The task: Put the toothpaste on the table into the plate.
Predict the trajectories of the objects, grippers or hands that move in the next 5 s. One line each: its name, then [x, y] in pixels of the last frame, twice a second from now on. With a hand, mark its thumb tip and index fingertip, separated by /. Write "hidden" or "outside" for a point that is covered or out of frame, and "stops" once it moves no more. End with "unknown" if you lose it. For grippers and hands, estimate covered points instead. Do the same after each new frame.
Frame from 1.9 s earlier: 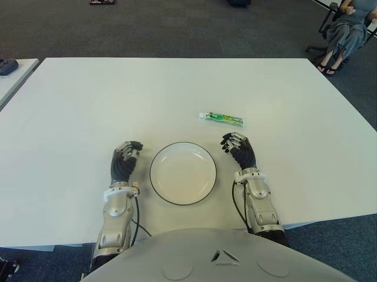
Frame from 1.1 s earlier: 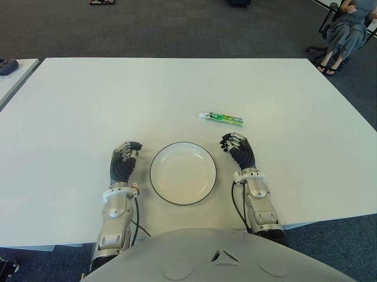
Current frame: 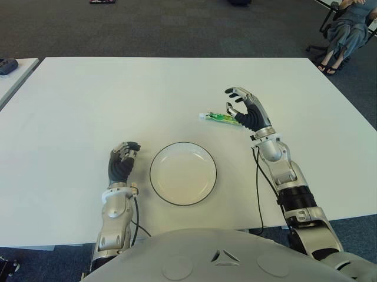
left robot hand: [134, 151]/[140, 146] [134, 151]/[139, 147] [133, 152]/[138, 147] [132, 152]/[137, 147] [132, 153]/[137, 147] [132, 153]/[137, 147] [132, 153]/[137, 147] [131, 154]/[136, 149] [129, 159]/[134, 154] [127, 162]/[133, 156] [127, 162]/[133, 156]
right robot hand: [228, 104]/[226, 92] [220, 98]/[218, 84] [212, 92]/[211, 75] [208, 91]/[208, 75] [209, 97]/[209, 84] [211, 100]/[213, 89] [212, 110]/[214, 99] [211, 116]/[216, 104] [217, 123]/[218, 111] [214, 125]/[216, 113] [213, 125]/[215, 112]

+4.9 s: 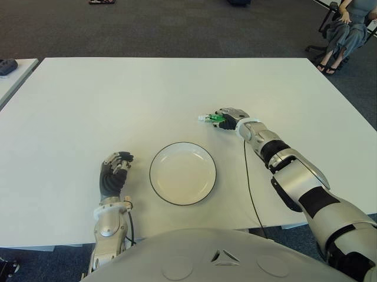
right robot hand: [213, 125]/[216, 112] [212, 125]/[214, 112] [213, 122]/[215, 112] [213, 120]/[216, 112] [219, 114]/[218, 111] [221, 109]/[219, 109] [221, 107]/[219, 106] [214, 111]/[213, 105] [204, 120]/[204, 105] [204, 125]/[202, 111] [204, 128]/[203, 115]

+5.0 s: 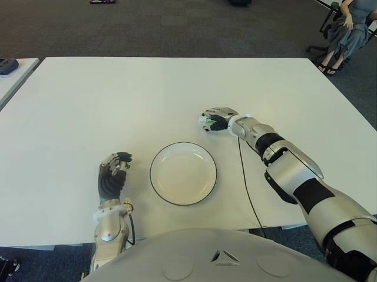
left robot hand: [125, 163]/[131, 156] [124, 166]/[130, 158] [123, 168]/[128, 160] [121, 170]/[127, 162] stops
right robot hand: [204, 128]/[203, 115] [204, 128]/[203, 115] [205, 128]/[204, 114] [209, 127]/[208, 114] [214, 127]/[214, 113] [219, 126]/[220, 112] [221, 126]/[222, 112] [221, 126]/[222, 112] [221, 125]/[222, 113] stops

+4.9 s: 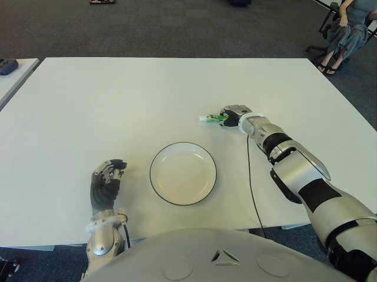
green toothpaste tube: [221, 119] [220, 116] [219, 114] [216, 108] [210, 99] [203, 89] [191, 98] [179, 123] [173, 144] [174, 158] [175, 166]
left robot hand: [119, 170]/[126, 164] [119, 170]/[125, 163] [118, 169]/[125, 162] [118, 168]/[125, 161] [120, 165]/[126, 158] [121, 163]/[128, 156] stops
right robot hand: [220, 123]/[221, 113] [219, 121]/[220, 111] [218, 118]/[219, 109] [216, 113]/[217, 103] [211, 105]/[212, 93] [207, 96]/[207, 83] [197, 104]/[195, 89] [187, 128]/[182, 113] [182, 147]/[174, 133] [182, 160]/[175, 147] [183, 168]/[175, 156]

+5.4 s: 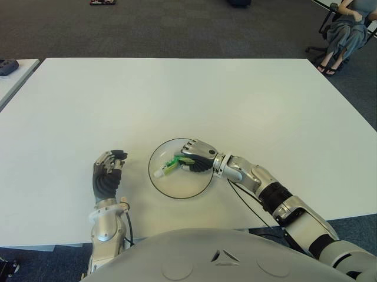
green toothpaste tube: [174, 164] [175, 166] [176, 169] [177, 173] [179, 168] stops
left robot hand: [120, 161]/[127, 155] [120, 162]/[127, 155] [120, 162]/[127, 155] [121, 162]/[127, 155] [121, 162]/[127, 155] [122, 161]/[128, 155] [122, 160]/[129, 154] [123, 159]/[129, 153] [123, 157]/[129, 151] [123, 155]/[129, 149] [124, 154]/[129, 147]
right robot hand: [182, 167]/[175, 155] [184, 168]/[177, 155] [183, 174]/[173, 158] [182, 179]/[169, 160] [181, 171]/[169, 152] [189, 160]/[180, 135] [196, 151]/[200, 124] [200, 142]/[212, 126] [210, 134]/[217, 128] [219, 132]/[219, 129] [224, 135]/[219, 132]

